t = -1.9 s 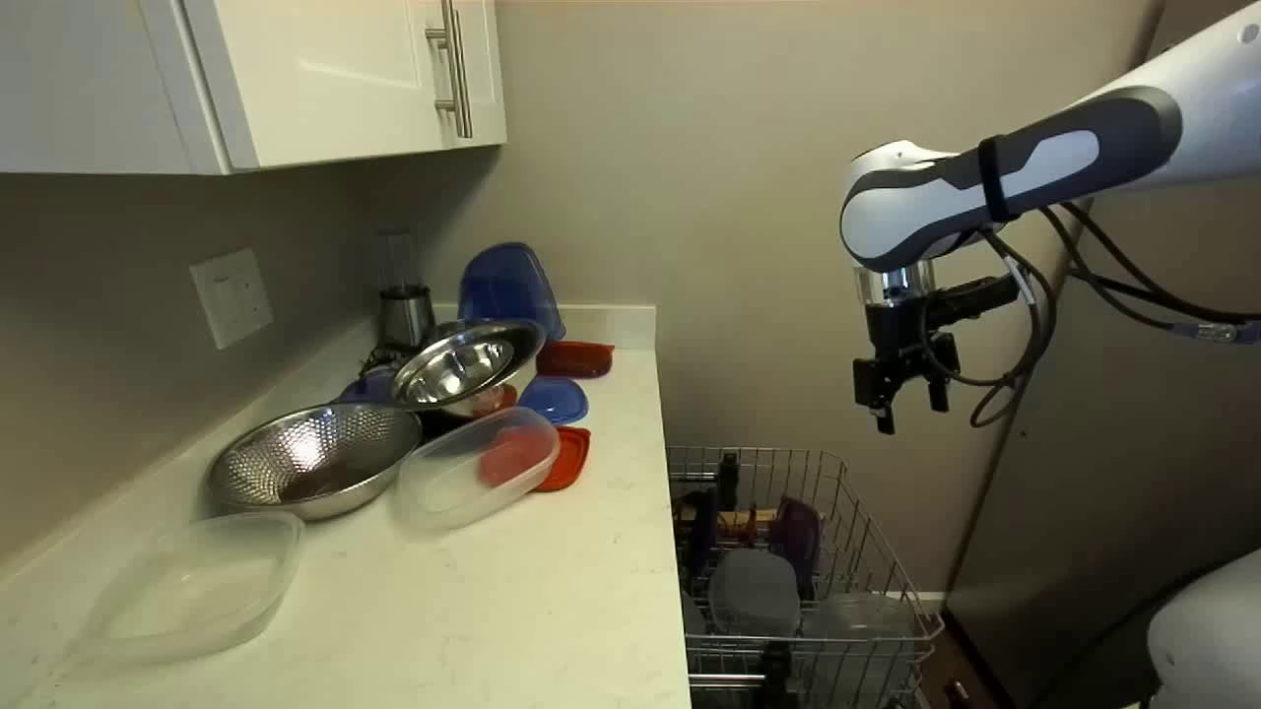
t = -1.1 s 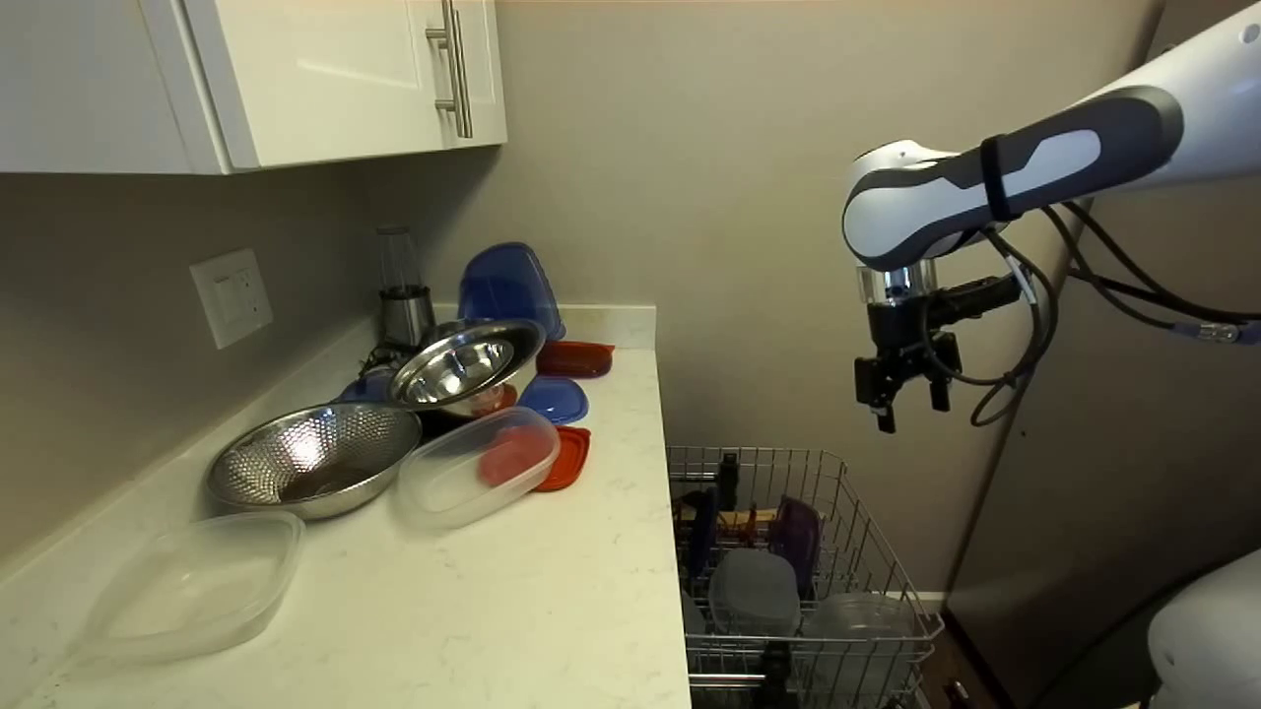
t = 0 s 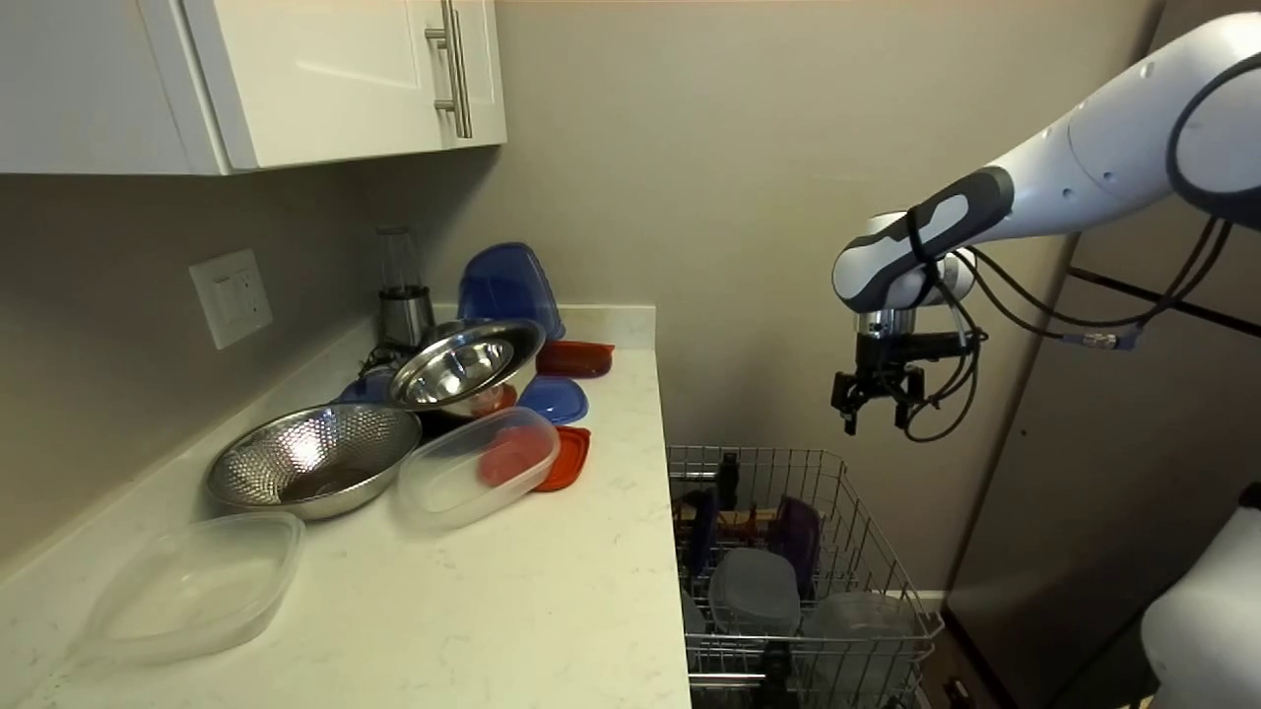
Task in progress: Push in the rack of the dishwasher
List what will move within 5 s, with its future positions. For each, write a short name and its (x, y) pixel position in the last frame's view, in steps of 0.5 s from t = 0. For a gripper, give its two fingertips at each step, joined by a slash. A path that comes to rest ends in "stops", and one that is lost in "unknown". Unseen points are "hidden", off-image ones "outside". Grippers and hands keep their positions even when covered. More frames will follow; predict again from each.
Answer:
wire dishwasher rack with containers: (776, 571) (776, 571) (776, 571) (776, 571) (776, 571) (776, 571) (776, 571) (773, 570) (764, 569) (750, 569) (731, 569)
gripper: (900, 429)/(853, 435) (908, 460)/(863, 463) (910, 465)/(866, 467) (905, 471)/(859, 473) (889, 500)/(843, 501) (888, 508)/(843, 508) (878, 523)/(835, 523) (868, 517)/(825, 515) (856, 512)/(814, 509) (839, 511)/(798, 510) (827, 519)/(786, 519)

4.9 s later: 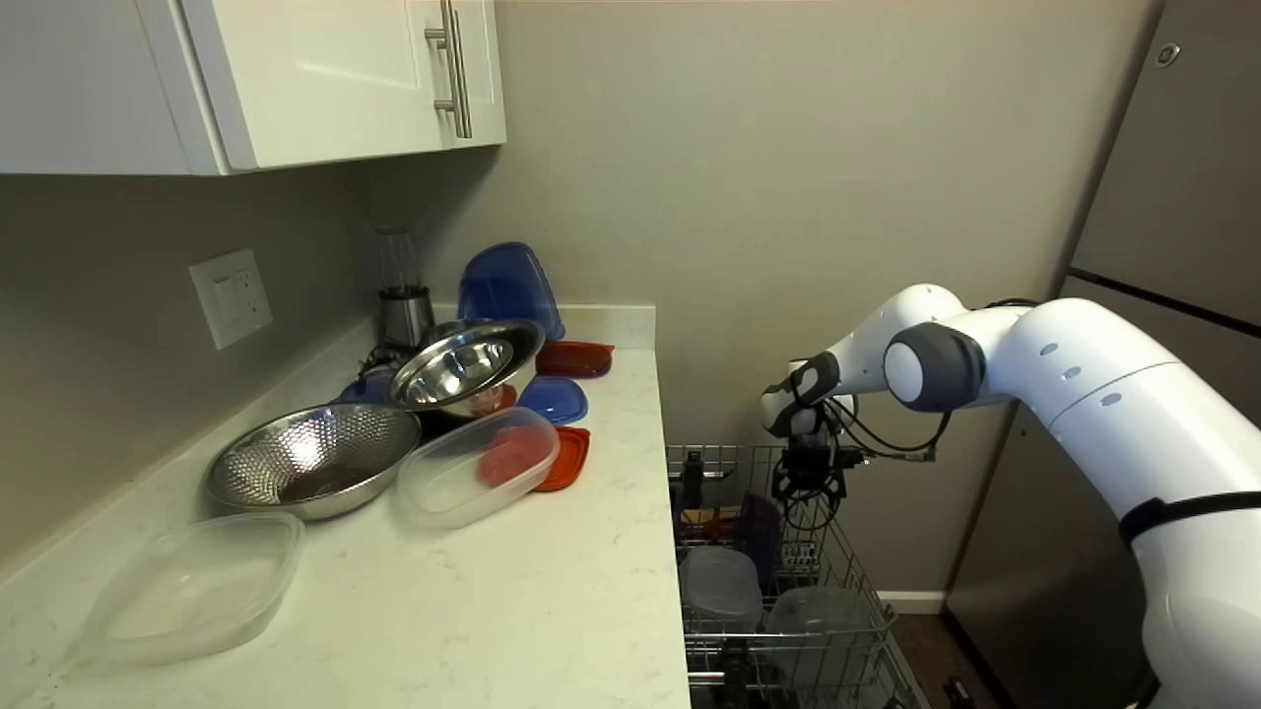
wire dishwasher rack with containers: (737, 569) (713, 569) (691, 569) (665, 569) (641, 569) stops
gripper: (830, 516)/(789, 516) (812, 519)/(772, 520) (787, 519)/(747, 521) (765, 523)/(724, 527) (738, 520)/(697, 525) (738, 520)/(697, 524) (755, 519)/(714, 522) (778, 508)/(737, 507) (794, 506)/(752, 506) (785, 512)/(744, 515) (783, 517)/(741, 523)

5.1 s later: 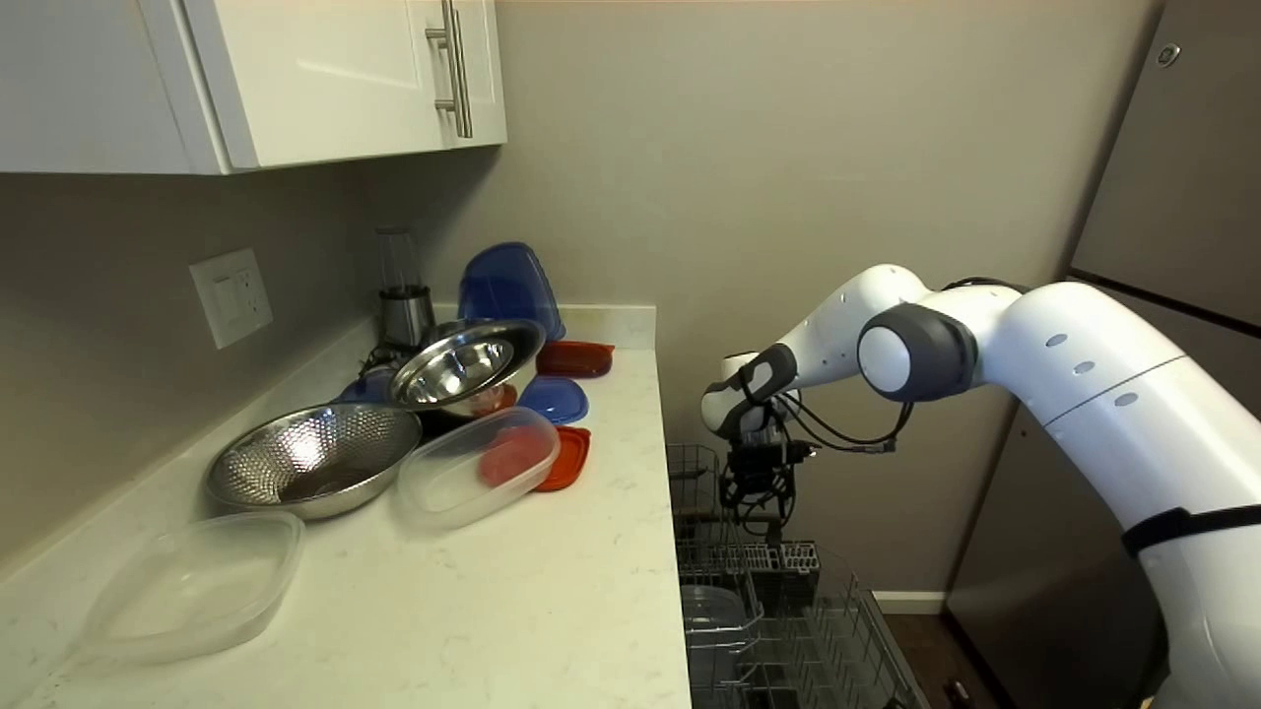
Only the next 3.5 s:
gripper: (782, 517)/(740, 523) (769, 519)/(727, 524) (765, 525)/(722, 529) (761, 530)/(718, 530) (786, 523)/(744, 524) (817, 500)/(774, 500) (829, 485)/(785, 483) (830, 485)/(786, 483)

